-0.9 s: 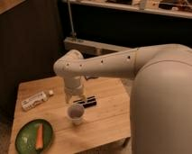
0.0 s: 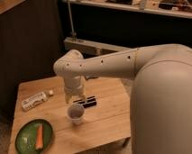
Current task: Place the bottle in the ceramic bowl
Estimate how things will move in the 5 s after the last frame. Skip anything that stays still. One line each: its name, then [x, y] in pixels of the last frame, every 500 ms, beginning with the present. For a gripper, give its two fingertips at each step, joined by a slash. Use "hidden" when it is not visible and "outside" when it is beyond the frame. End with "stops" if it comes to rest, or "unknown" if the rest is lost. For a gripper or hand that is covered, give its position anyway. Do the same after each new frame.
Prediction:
robot's right gripper: [67, 102]/[86, 100] [67, 102]/[86, 100] [67, 102]/[86, 100] [63, 101]/[82, 95] [60, 100]/[76, 87] [59, 99]/[75, 85] [62, 83]/[72, 68] [68, 70]/[69, 54] [67, 67]/[67, 51] [52, 76]/[46, 62] [48, 85]/[41, 72]

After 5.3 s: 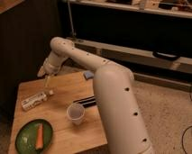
white labeled plastic bottle: [36, 100] [36, 100] [36, 100] [36, 100] [36, 100] [36, 100] [36, 101] [36, 102] [34, 101] [29, 115] [24, 131]
robot's right gripper: [45, 88]/[38, 76] [43, 94]/[36, 82] [42, 96]/[36, 84] [41, 98]/[35, 86] [42, 102]/[36, 90] [42, 103]/[36, 92] [42, 103]/[37, 94] [40, 100]/[39, 97] [39, 95]/[38, 93] [36, 108]/[34, 106] [34, 132]/[28, 123]

